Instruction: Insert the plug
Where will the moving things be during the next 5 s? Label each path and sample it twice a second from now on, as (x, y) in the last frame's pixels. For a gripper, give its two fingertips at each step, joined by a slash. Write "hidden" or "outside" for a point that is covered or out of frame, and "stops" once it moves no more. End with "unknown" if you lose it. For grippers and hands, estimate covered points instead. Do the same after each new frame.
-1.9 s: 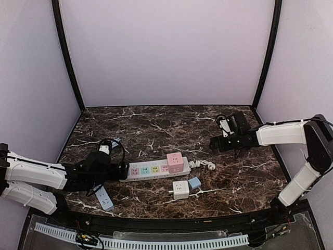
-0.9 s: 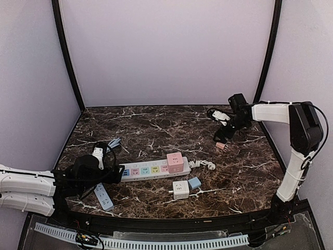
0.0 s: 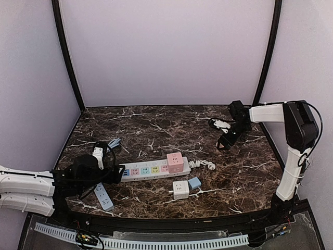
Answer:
small pink plug: (222, 146) (221, 145) (220, 145) (220, 143) (203, 125) (174, 146) (165, 154) (162, 161) (160, 164) (157, 167) hidden
robot's left gripper: (107, 163)/(124, 167) (107, 164)/(124, 167) (107, 163)/(123, 167) (106, 163)/(123, 166) (105, 162)/(123, 166) (106, 162)/(124, 166) (110, 151)/(126, 155) (130, 155)/(143, 163) (147, 162)/(157, 171) (156, 164)/(163, 170) (158, 164)/(164, 170)
robot's right gripper: (218, 148)/(225, 140) (220, 151)/(226, 143) (220, 149)/(225, 143) (221, 148)/(225, 143) (203, 131)/(207, 124) (175, 149)/(179, 140) (167, 161)/(171, 151) (161, 171)/(166, 161) (160, 174)/(164, 163) stops

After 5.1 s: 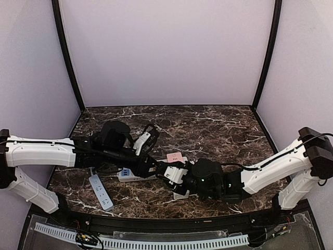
small pink plug: hidden hidden hidden (153, 162) (151, 154) hidden hidden hidden hidden hidden hidden
robot's left gripper: (158, 165)/(164, 170) (162, 166)/(165, 168) (162, 167)/(165, 170) (154, 162)/(157, 165) (150, 151)/(153, 155) (153, 152)/(155, 157) (155, 159)/(156, 164) stops
robot's right gripper: (160, 175)/(165, 165) (161, 174)/(166, 164) (157, 181)/(168, 159) (162, 172)/(177, 150) (171, 161)/(187, 142) (172, 157)/(190, 148) (195, 140)/(209, 136) (198, 140)/(213, 138) (198, 141)/(213, 138) stops

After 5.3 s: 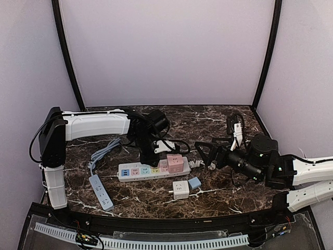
robot's left gripper: (155, 161)/(156, 166) (154, 161)/(155, 165) (155, 160)/(156, 165) (155, 160)/(155, 165) (155, 162)/(155, 167) (155, 163)/(155, 168) (155, 162)/(155, 167) (155, 163)/(156, 168) (155, 164)/(155, 169) (154, 162)/(155, 169) (152, 155)/(156, 175)

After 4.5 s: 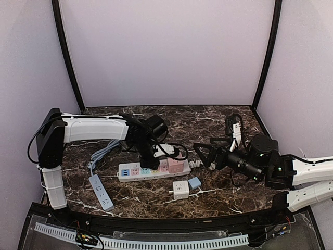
small blue plug: (195, 183) (195, 183) (195, 183) (195, 183) (195, 183) (195, 183) (194, 183) (194, 183) hidden (195, 174) (193, 167)
robot's left gripper: (154, 163)/(155, 168) (153, 155)/(156, 175) (147, 139)/(153, 160) (131, 124)/(144, 143) (127, 130)/(143, 146) (135, 144)/(149, 159) (135, 144)/(149, 159) (135, 146)/(148, 161) (135, 146)/(148, 161) (134, 146)/(148, 161) (134, 143)/(147, 161)
robot's right gripper: (195, 144)/(210, 139) (196, 143)/(211, 138) (197, 143)/(213, 139) (197, 144)/(213, 139) (199, 152)/(217, 145) (197, 174)/(214, 167) (194, 184)/(207, 179) (191, 186)/(202, 181) (189, 184)/(198, 181) (193, 182)/(201, 179) (192, 168)/(200, 165)

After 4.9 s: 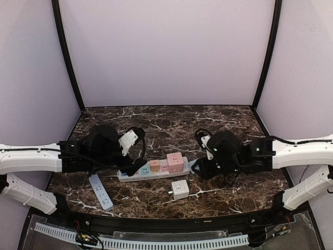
small blue plug: (194, 166) (188, 169) (182, 171) (179, 172) (178, 174) (177, 174) (177, 175) (173, 174) hidden hidden (154, 162)
robot's left gripper: (133, 145)/(146, 162) (145, 141)/(150, 167) (163, 155)/(158, 177) (176, 162)/(168, 181) (179, 166)/(173, 178) (178, 169)/(175, 175) (177, 169)/(175, 175) (169, 169)/(167, 176) (164, 167)/(163, 174) (161, 163)/(161, 170) (153, 159)/(153, 166)
robot's right gripper: (193, 168)/(201, 165) (187, 169)/(193, 165) (182, 173)/(188, 170) (180, 173)/(185, 171) (179, 173)/(184, 171) (178, 174)/(183, 171) (177, 169)/(188, 163) (183, 152)/(196, 145) (190, 142)/(205, 135) (182, 152)/(199, 144) (193, 142)/(209, 137)

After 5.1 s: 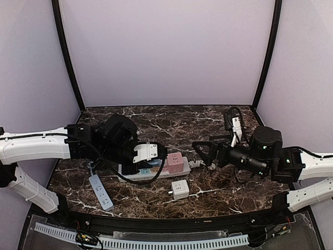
small blue plug: (154, 162) (146, 156) (141, 152) (142, 156) (143, 159) (145, 160) (143, 163) (144, 164) (144, 164) stops
robot's left gripper: (151, 159)/(151, 166) (144, 156)/(144, 163) (139, 152)/(140, 158) (139, 158)/(140, 163) (142, 161)/(142, 166) (141, 160)/(141, 166) (139, 162)/(139, 168) (141, 164)/(141, 169) (142, 164)/(142, 169) (143, 162)/(143, 167) (144, 162)/(144, 166)
robot's right gripper: (193, 144)/(209, 139) (193, 145)/(209, 139) (193, 146)/(209, 140) (193, 146)/(209, 140) (193, 146)/(209, 140) (193, 146)/(208, 140) (191, 148)/(206, 141) (190, 149)/(205, 142) stops

